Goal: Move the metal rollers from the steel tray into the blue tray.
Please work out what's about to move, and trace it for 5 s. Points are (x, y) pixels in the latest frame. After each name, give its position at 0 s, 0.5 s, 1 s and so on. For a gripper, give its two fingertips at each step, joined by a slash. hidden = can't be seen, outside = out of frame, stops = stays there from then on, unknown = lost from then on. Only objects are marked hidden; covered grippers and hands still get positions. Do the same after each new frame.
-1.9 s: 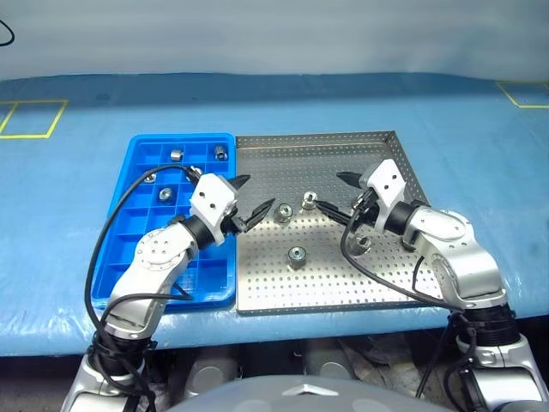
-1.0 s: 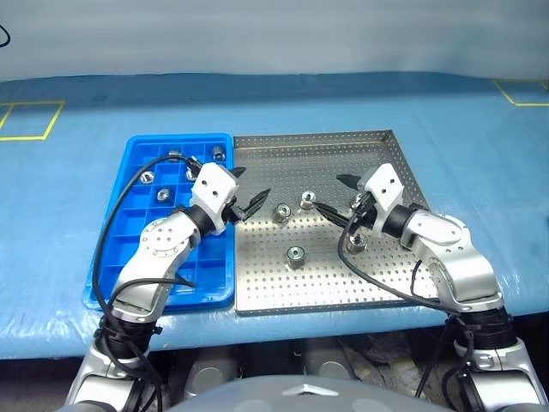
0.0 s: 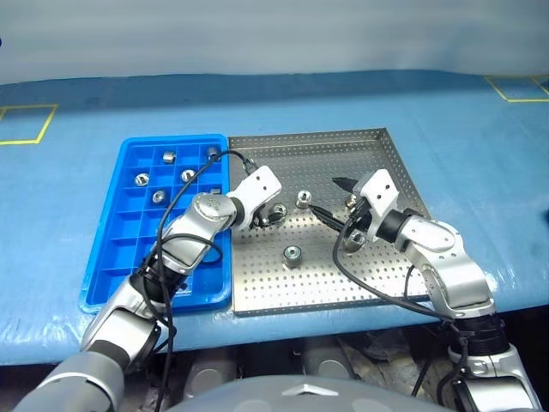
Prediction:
metal roller: (278, 213) (281, 213) (278, 207) (245, 193) (143, 208) (130, 213) (139, 213) (148, 211) (128, 225) (122, 229) (123, 228)
metal roller: (292, 256) (292, 256) (290, 256) (291, 256) (300, 258) (304, 259) (305, 260) (306, 260) (292, 257) (287, 255) (287, 253)
metal roller: (353, 241) (352, 241) (349, 240) (350, 241) (360, 247) (364, 249) (365, 250) (367, 251) (351, 242) (346, 238) (347, 238)
metal roller: (353, 202) (353, 201) (351, 200) (353, 200) (368, 205) (372, 207) (374, 208) (377, 209) (356, 201) (349, 198) (350, 198)
left gripper: (271, 196)/(284, 216) (277, 201)/(287, 216) (275, 199)/(284, 211) (240, 186)/(250, 198) (135, 200)/(151, 212) (121, 205)/(143, 214) (130, 204)/(157, 209) (146, 179)/(184, 183) (257, 209)/(279, 231) (281, 233)/(296, 259) (280, 242)/(293, 262)
right gripper: (332, 179)/(308, 205) (333, 177)/(309, 203) (333, 174)/(308, 201) (325, 174)/(301, 203) (289, 188)/(275, 223) (275, 196)/(264, 233) (270, 200)/(260, 239) (268, 201)/(258, 239) (327, 200)/(310, 233) (340, 198)/(321, 231) (335, 194)/(315, 228)

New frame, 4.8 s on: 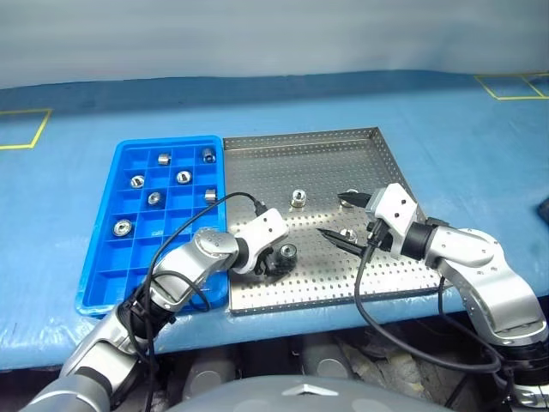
metal roller: (123, 228) (123, 228) (123, 228) (132, 221) (154, 209) (159, 205) (160, 204) (141, 215) (122, 227) (113, 233) (113, 233)
metal roller: (287, 255) (286, 250) (270, 233) (204, 221) (130, 250) (122, 255) (134, 261) (121, 277) (106, 293) (101, 301) (101, 301)
metal roller: (347, 238) (347, 238) (347, 238) hidden (371, 255) (374, 257) (375, 257) (363, 249) (349, 241) (341, 236) (341, 236)
metal roller: hidden hidden hidden hidden (441, 262) (441, 263) (441, 264) (420, 251) hidden hidden hidden
metal roller: (350, 198) (350, 198) (351, 199) (361, 203) hidden hidden hidden (360, 204) (351, 200) (342, 197) (342, 197)
left gripper: (280, 243)/(293, 265) (280, 240)/(293, 257) (263, 226)/(277, 239) (194, 217)/(213, 231) (115, 250)/(142, 258) (108, 256)/(137, 260) (112, 226)/(154, 232) (219, 191)/(251, 208) (277, 182)/(299, 205) (284, 189)/(300, 209) (285, 192)/(299, 207)
right gripper: (337, 195)/(317, 228) (331, 194)/(312, 228) (320, 198)/(303, 232) (293, 207)/(281, 243) (261, 212)/(258, 253) (256, 209)/(254, 250) (258, 204)/(255, 244) (311, 191)/(295, 225) (337, 187)/(314, 219) (331, 190)/(309, 222) (322, 190)/(301, 224)

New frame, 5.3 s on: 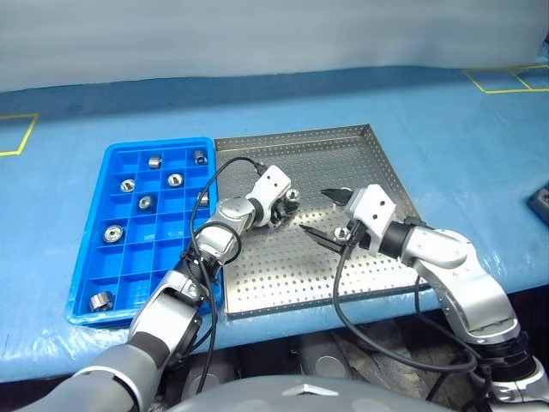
metal roller: (113, 233) (113, 233) (116, 232) (116, 232) (116, 232) (118, 230) (118, 230) (118, 231) (117, 233) (125, 226) (136, 218)
metal roller: (101, 301) (101, 301) (103, 299) (103, 298) (104, 298) (106, 296) (106, 297) (106, 298) (105, 300) (111, 292) (121, 283)
metal roller: (292, 197) (290, 196) (290, 195) (287, 191) (284, 188) (280, 183) (280, 181) (278, 181) (275, 180) (233, 192) (182, 207)
metal roller: hidden (395, 230) (398, 231) (397, 230) (397, 229) (399, 230) (401, 230) (400, 229) (399, 228) (407, 235) (419, 244)
metal roller: (342, 197) (344, 196) (346, 197) (345, 196) (345, 195) (347, 196) (349, 196) (348, 195) (347, 195) (355, 199) (368, 204)
left gripper: (285, 192)/(298, 204) (284, 191)/(296, 203) (284, 190)/(296, 201) (282, 187)/(294, 199) (279, 184)/(292, 198) (274, 178)/(287, 187) (274, 176)/(289, 187) (273, 175)/(287, 183) (271, 174)/(285, 182) (227, 185)/(246, 194) (174, 197)/(199, 208)
right gripper: (320, 191)/(299, 225) (311, 205)/(292, 237) (308, 207)/(290, 239) (307, 206)/(288, 237) (307, 205)/(288, 237) (305, 203)/(287, 235) (302, 204)/(284, 236) (302, 205)/(284, 237) (303, 206)/(285, 239) (291, 201)/(275, 235) (277, 196)/(264, 231)

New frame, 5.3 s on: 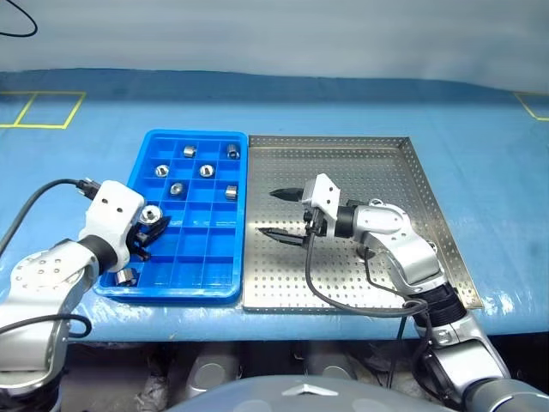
metal roller: (143, 214) hidden hidden hidden (127, 225) (127, 225) (127, 225) (131, 222) (147, 212) (153, 207) (154, 206)
metal roller: (126, 277) hidden hidden hidden (110, 289) (111, 289) (111, 289) (111, 289) (133, 270) (134, 268) (135, 266)
metal roller: (151, 215) hidden hidden hidden (152, 250) (152, 250) (152, 250) (155, 247) (169, 239) (174, 235) (174, 233)
metal roller: (366, 249) (367, 249) (368, 249) (363, 245) (356, 240) (354, 239) (354, 237) (322, 219) (242, 187) (218, 190) (211, 199)
metal roller: (426, 249) hidden hidden hidden hidden hidden hidden hidden (432, 257) (433, 260) (434, 262)
metal roller: (375, 207) (376, 208) (376, 208) hidden (356, 200) (356, 200) (356, 200) (356, 200) (382, 213) stops
left gripper: (142, 205)/(171, 217) (160, 201)/(190, 219) (184, 187)/(215, 213) (228, 195)/(259, 227) (260, 209)/(286, 245) (268, 214)/(293, 251) (269, 215)/(293, 253) (231, 211)/(260, 244) (149, 220)/(191, 242) (138, 226)/(184, 246) (149, 222)/(195, 243)
right gripper: (269, 193)/(257, 228) (278, 196)/(267, 231) (292, 192)/(281, 227) (329, 197)/(315, 230) (351, 212)/(335, 243) (356, 221)/(341, 247) (356, 226)/(342, 245) (322, 208)/(310, 226) (240, 178)/(230, 199) (218, 181)/(208, 202) (222, 183)/(212, 204)

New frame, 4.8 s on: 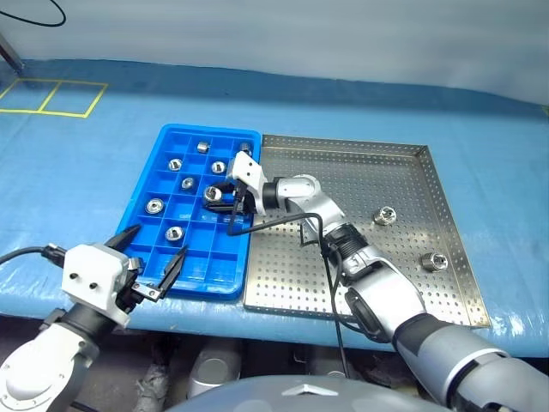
metal roller: (154, 206) (154, 206) (154, 206) (135, 219) (118, 229) (112, 234) (114, 232) (116, 231) (128, 224) (146, 213) (148, 211)
metal roller: (135, 266) (136, 265) (138, 264) hidden hidden (104, 298) (106, 297) (107, 296) hidden (131, 273) (132, 270)
metal roller: (174, 233) hidden hidden (158, 245) (144, 254) (139, 258) (141, 256) (142, 256) hidden (168, 239) (168, 237)
metal roller: (213, 195) (210, 205) (207, 215) hidden hidden (169, 232) (171, 230) (172, 230) (182, 226) (198, 219) (199, 217)
metal roller: (434, 262) hidden hidden hidden hidden (397, 226) (393, 229) (366, 212) (283, 204) (209, 238) (195, 252)
metal roller: (385, 215) hidden hidden (364, 206) (348, 198) (342, 195) (344, 195) (345, 196) hidden (377, 210) (378, 211)
left gripper: (141, 225)/(187, 245) (175, 214)/(217, 236) (218, 200)/(254, 225) (248, 194)/(280, 222) (269, 199)/(298, 229) (281, 201)/(309, 234) (280, 202)/(308, 234) (267, 195)/(296, 227) (199, 200)/(235, 227) (119, 231)/(164, 250) (117, 243)/(163, 260)
right gripper: (213, 185)/(203, 206) (252, 171)/(238, 194) (303, 152)/(281, 178) (356, 176)/(331, 194) (382, 196)/(357, 209) (396, 208)/(373, 218) (396, 215)/(378, 229) (369, 201)/(353, 215) (284, 194)/(269, 211) (206, 226)/(198, 251) (192, 241)/(185, 266)

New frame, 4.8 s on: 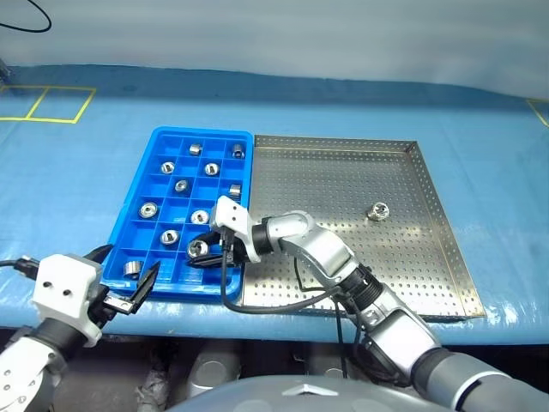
metal roller: (148, 210) (147, 211) (145, 212) (141, 214) (130, 222) (126, 225) (125, 226) (123, 226) (134, 220) (145, 213) (147, 211)
metal roller: (133, 270) (132, 270) (131, 270) hidden (117, 286) (115, 287) (115, 288) (113, 290) hidden (133, 270) hidden
metal roller: (169, 237) (168, 238) (167, 238) hidden (150, 249) (149, 250) (149, 251) (147, 252) (157, 247) (167, 239) (167, 239)
metal roller: (200, 217) (198, 218) (197, 218) hidden (181, 226) (180, 226) (180, 227) (179, 227) (187, 224) (197, 219) (198, 218)
metal roller: (198, 249) (191, 257) (187, 267) (186, 272) hidden hidden hidden hidden (184, 274) (191, 269) (190, 269)
metal roller: (378, 211) (378, 212) (377, 212) hidden (359, 202) (357, 201) (358, 202) (351, 199) (263, 200) (233, 219) (226, 233)
left gripper: (113, 245)/(160, 262) (122, 240)/(168, 258) (154, 226)/(196, 245) (215, 195)/(252, 218) (266, 194)/(294, 225) (273, 201)/(300, 231) (273, 202)/(300, 232) (266, 198)/(293, 228) (169, 217)/(205, 239) (141, 229)/(182, 248) (145, 221)/(187, 241)
right gripper: (195, 238)/(187, 263) (189, 245)/(181, 270) (218, 231)/(210, 255) (314, 176)/(290, 191) (351, 179)/(325, 189) (358, 186)/(334, 196) (360, 190)/(343, 204) (353, 188)/(337, 201) (262, 190)/(247, 207) (231, 208)/(219, 228) (224, 216)/(213, 242)

